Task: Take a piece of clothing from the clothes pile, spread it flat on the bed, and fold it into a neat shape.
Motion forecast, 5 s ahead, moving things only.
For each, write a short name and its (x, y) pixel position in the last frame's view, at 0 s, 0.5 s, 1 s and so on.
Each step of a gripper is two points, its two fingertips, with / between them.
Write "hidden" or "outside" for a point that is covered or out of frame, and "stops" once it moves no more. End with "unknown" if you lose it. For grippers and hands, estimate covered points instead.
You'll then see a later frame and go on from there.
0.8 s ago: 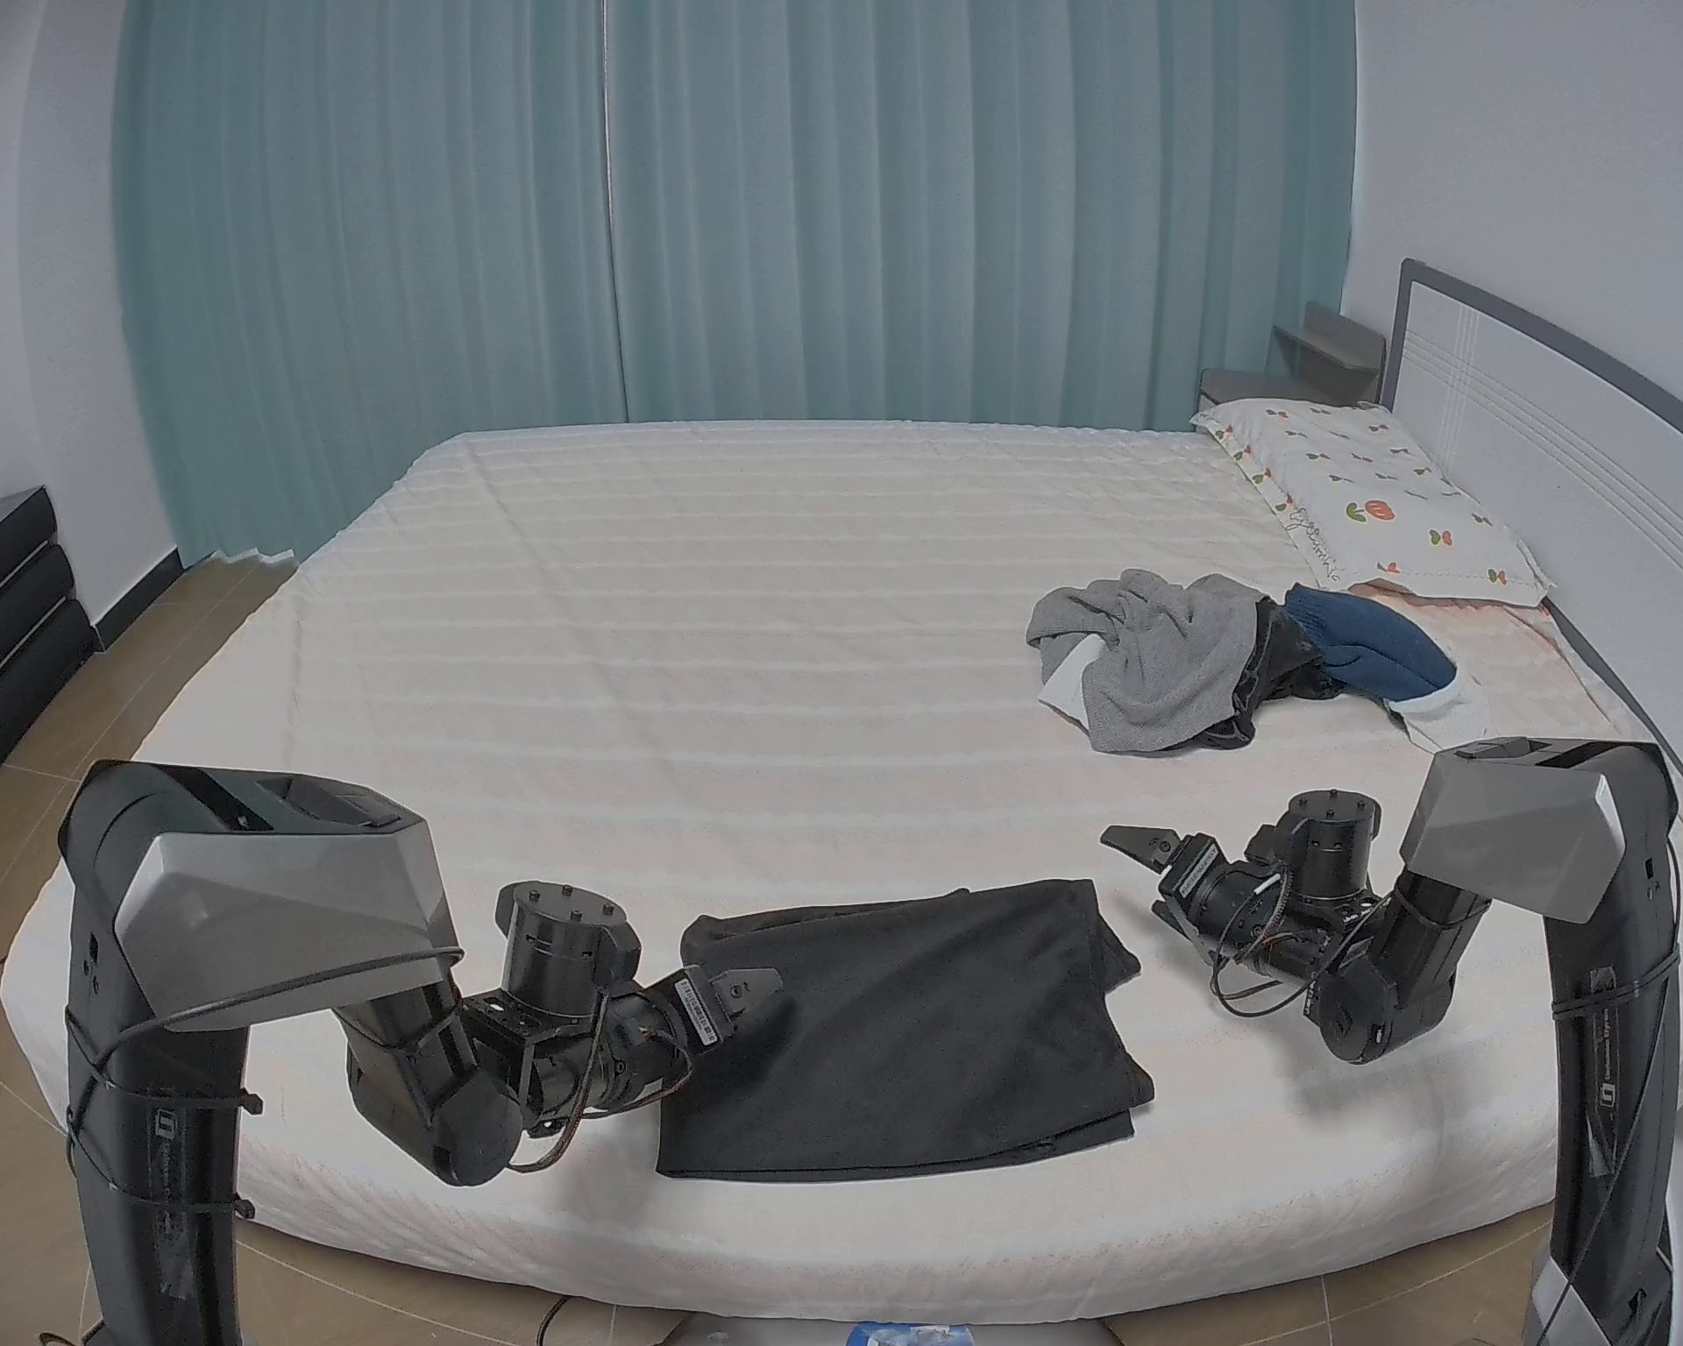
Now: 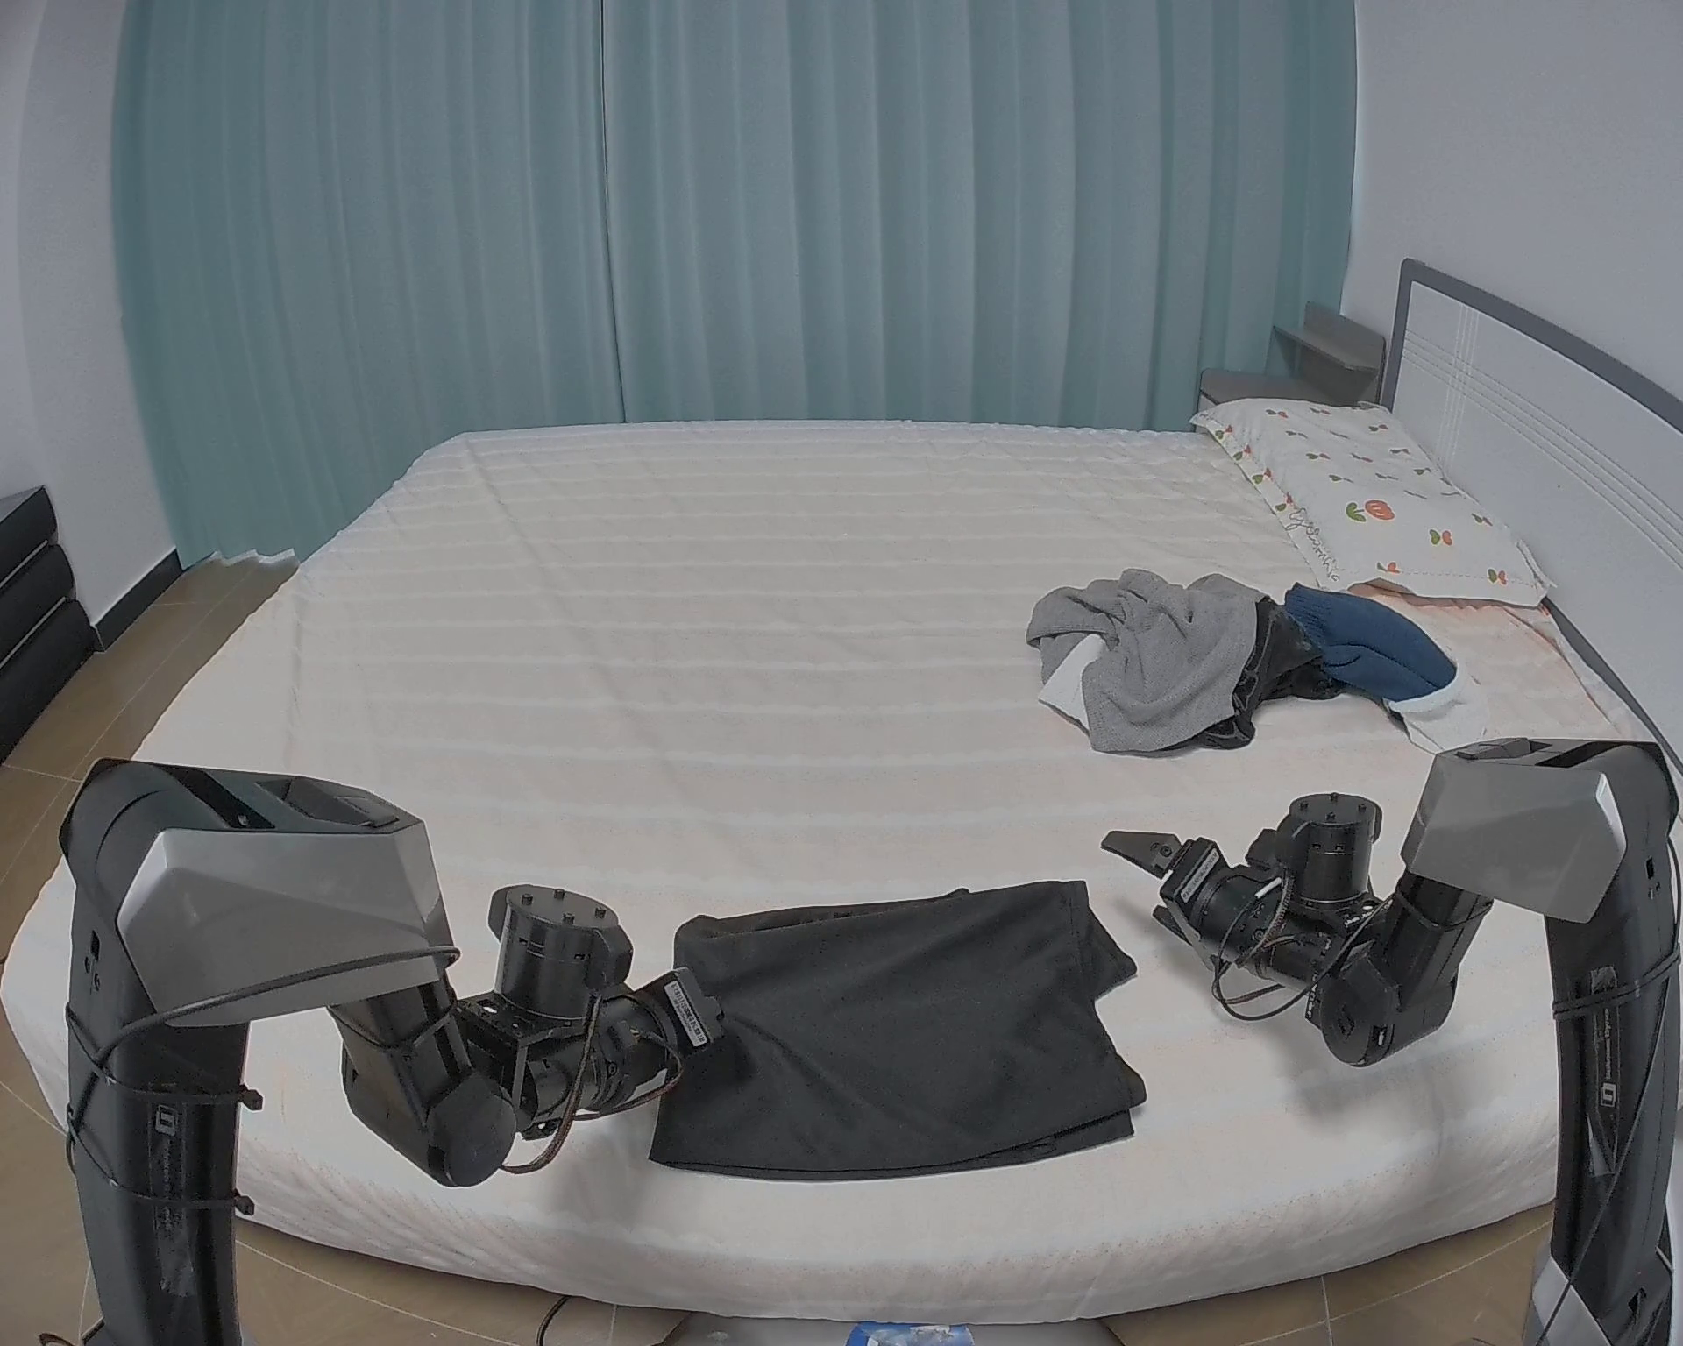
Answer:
robot's left gripper: (705, 1010)/(712, 1006) (698, 1003)/(705, 999) (681, 999)/(687, 994) (671, 999)/(678, 995) (670, 1004)/(677, 1000) (672, 1019)/(679, 1015) (644, 1055)/(736, 1003) (627, 1000)/(700, 920) (537, 921)/(607, 841) (352, 828)/(438, 755) (161, 882)/(258, 856)
robot's right gripper: (1114, 829)/(1161, 900) (1115, 833)/(1162, 903) (1112, 841)/(1160, 911) (1113, 842)/(1160, 912) (1113, 842)/(1160, 912) (1111, 844)/(1159, 914) (1112, 844)/(1159, 914) (1114, 844)/(1162, 915) (1150, 818)/(1200, 893) (1275, 752)/(1331, 820) (1460, 836)/(1518, 856)

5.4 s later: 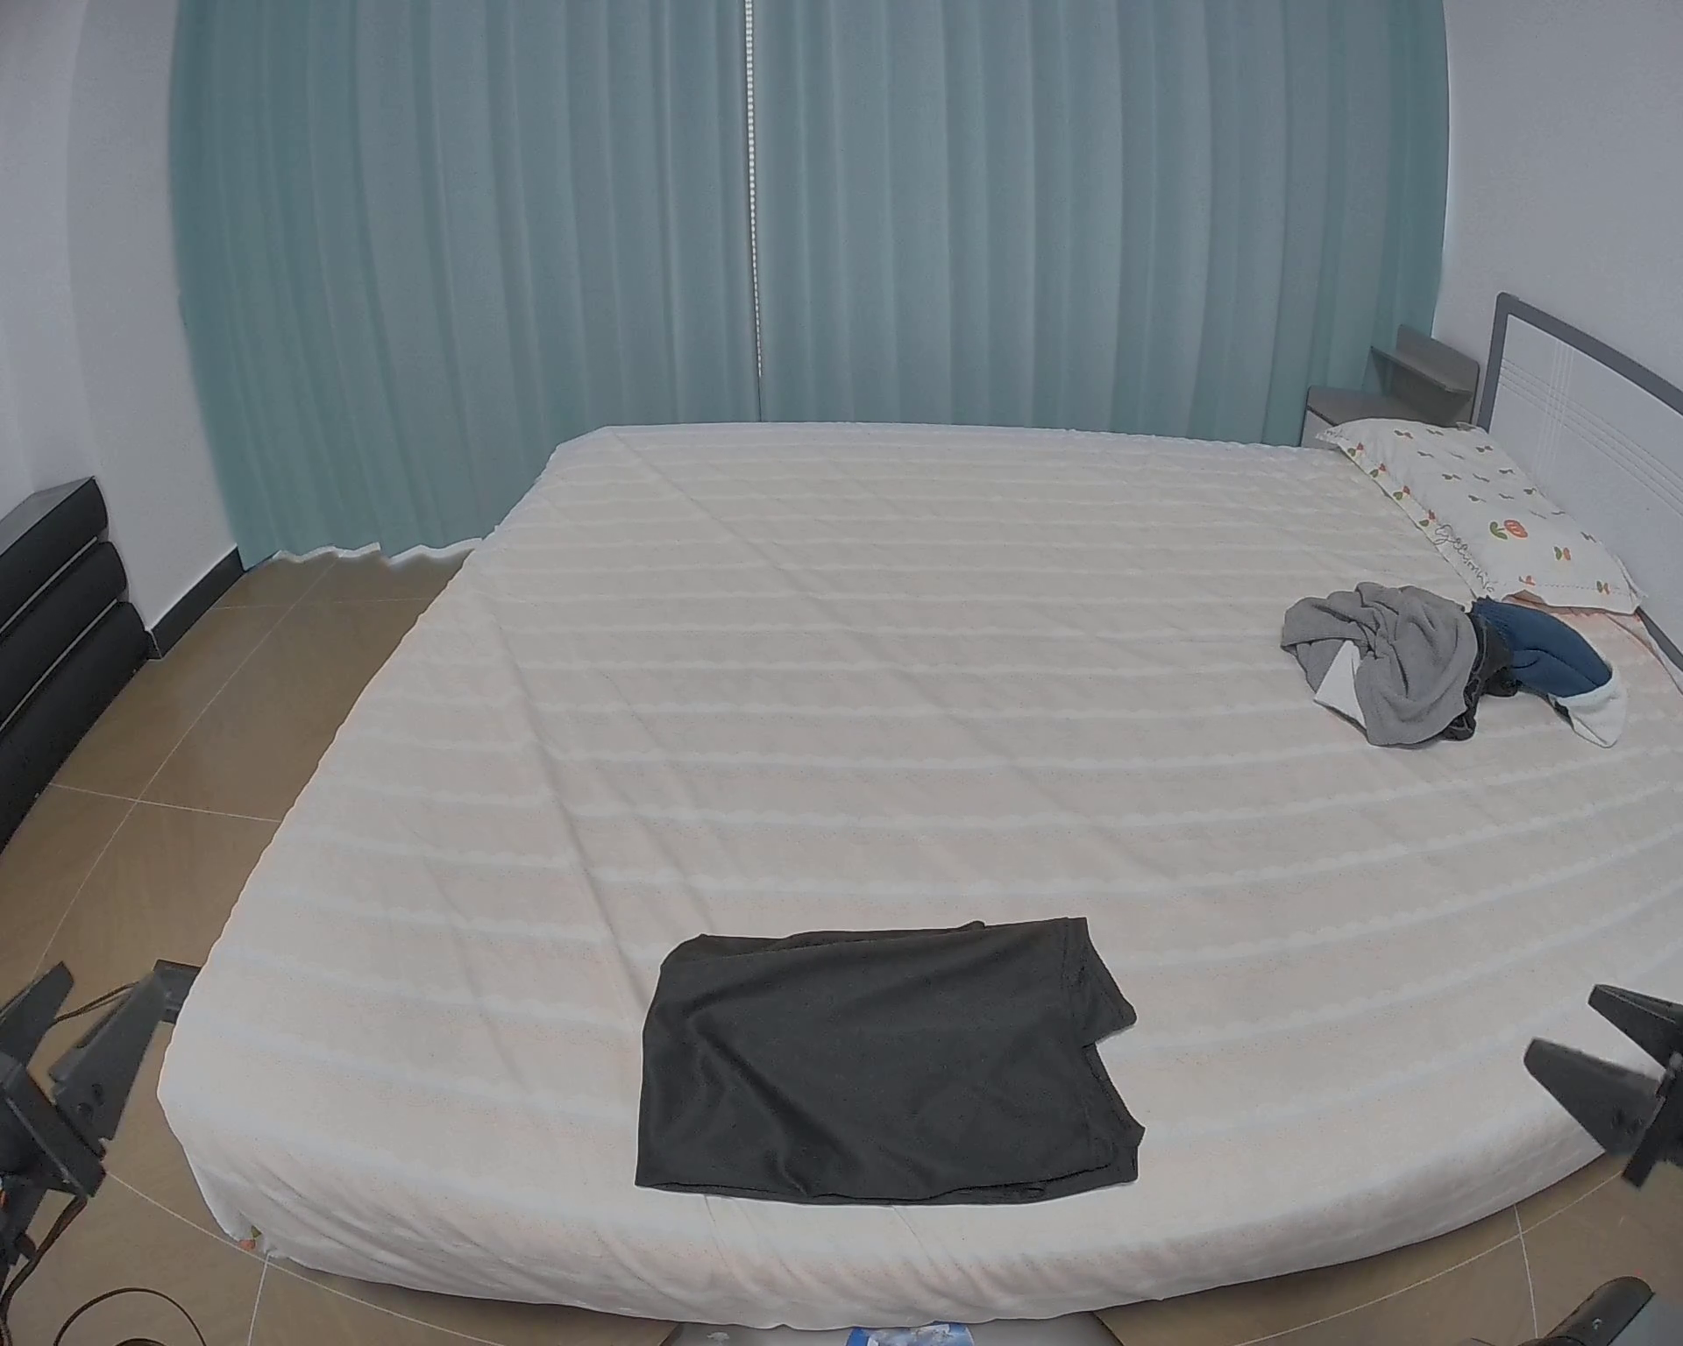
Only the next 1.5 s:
robot's left gripper: (51, 972)/(136, 989) outside/(26, 1076) outside/(36, 1111) outside/(89, 1111)
robot's right gripper: (1551, 1053)/(1610, 998) (1651, 1140)/outside outside (1662, 1075)/outside

